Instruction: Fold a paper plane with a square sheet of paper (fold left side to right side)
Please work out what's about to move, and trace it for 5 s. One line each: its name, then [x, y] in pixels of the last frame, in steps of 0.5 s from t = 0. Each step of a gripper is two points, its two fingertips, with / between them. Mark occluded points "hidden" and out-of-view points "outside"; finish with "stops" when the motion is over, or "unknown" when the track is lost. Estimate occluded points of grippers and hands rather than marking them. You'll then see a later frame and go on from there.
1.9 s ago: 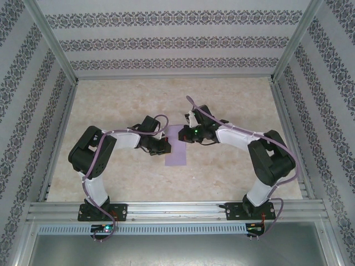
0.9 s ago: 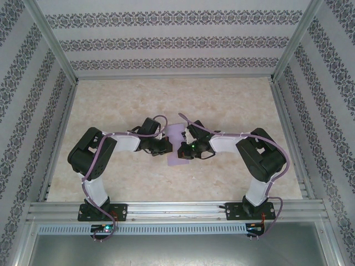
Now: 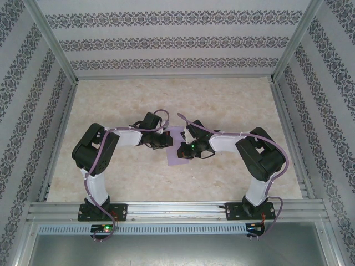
purple folded paper: [177, 145] [177, 145] [176, 142] [176, 140] [177, 139] [177, 138] [178, 138] [178, 137] [178, 137] [179, 140] [178, 142]
robot's left gripper: [172, 144]/[172, 144] [171, 143]/[171, 143] [170, 140]/[170, 140] [170, 133]/[170, 133] [168, 128]/[168, 128] [170, 126]/[170, 126] [171, 123]/[171, 123] [171, 122]/[171, 122] [171, 122]/[171, 122] [162, 112]/[162, 112] [161, 118]/[161, 118]
robot's right gripper: [179, 158]/[179, 158] [179, 157]/[179, 157] [178, 155]/[178, 155] [178, 152]/[178, 152] [178, 151]/[178, 151] [178, 150]/[178, 150] [178, 150]/[178, 150] [178, 150]/[178, 150] [178, 150]/[178, 150] [180, 153]/[180, 153] [180, 155]/[180, 155]

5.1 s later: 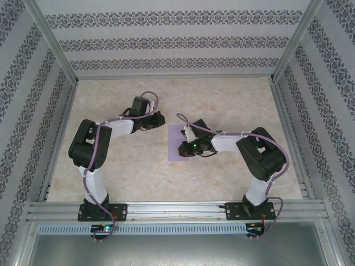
robot's left gripper: [165, 121]/[165, 121] [172, 128]/[172, 128] [171, 126]/[171, 126] [168, 124]/[168, 124] [167, 137]/[167, 137] [169, 142]/[169, 142] stops
robot's right gripper: [180, 155]/[180, 155] [180, 155]/[180, 155] [180, 155]/[180, 155] [180, 156]/[180, 156] [179, 156]/[179, 156] [179, 156]/[179, 156] [183, 151]/[188, 151] [187, 161]/[193, 162] [185, 160]/[190, 162] [182, 157]/[187, 159] [183, 154]/[187, 156]

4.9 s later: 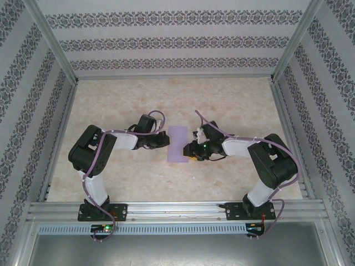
robot's left gripper: [169, 143]/[169, 143] [169, 143]/[169, 143] [169, 143]/[169, 143] [169, 143]/[170, 143] [164, 138]/[169, 138] [175, 157]/[184, 165] [183, 158]/[192, 169] [185, 155]/[189, 162] [188, 159]/[188, 159] [186, 157]/[186, 157] [185, 157]/[185, 157]
robot's right gripper: [183, 155]/[188, 157] [182, 147]/[187, 150] [183, 143]/[187, 145] [185, 144]/[186, 145] [185, 143]/[185, 143] [186, 144]/[186, 144] [186, 144]/[186, 144] [186, 144]/[186, 144] [186, 144]/[186, 144] [198, 133]/[202, 136] [193, 152]/[193, 152]

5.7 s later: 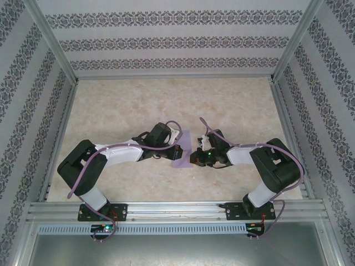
robot's left gripper: [182, 154]/[182, 154] [178, 154]/[178, 154] [176, 153]/[176, 153] [175, 151]/[175, 151] stops
robot's right gripper: [189, 162]/[189, 162] [189, 162]/[189, 162] [189, 162]/[189, 162] [189, 162]/[189, 162] [189, 162]/[189, 162] [189, 162]/[189, 162] [189, 162]/[189, 162] [189, 162]/[189, 162] [187, 156]/[187, 156] [180, 153]/[180, 153] [179, 154]/[179, 154]

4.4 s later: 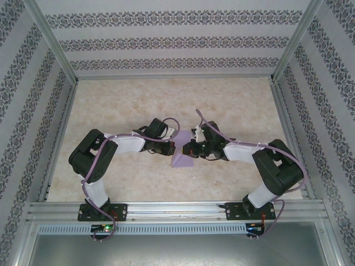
robot's left gripper: [173, 151]/[173, 151] [173, 151]/[173, 151] [173, 151]/[173, 151] [173, 150]/[173, 150] [173, 149]/[174, 150] [172, 142]/[173, 143] [178, 159]/[178, 159] [178, 163]/[178, 163] [177, 163]/[177, 163] [179, 161]/[179, 161] [178, 160]/[178, 160]

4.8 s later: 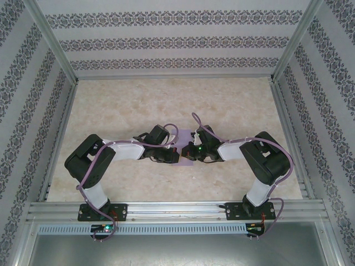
robot's right gripper: [181, 156]/[181, 156] [181, 156]/[181, 156] [181, 155]/[181, 155] [181, 155]/[181, 155] [181, 153]/[181, 153] [180, 157]/[180, 157] [179, 156]/[179, 156] [179, 155]/[179, 155] [182, 153]/[182, 153] [190, 148]/[190, 148] [197, 143]/[197, 143]

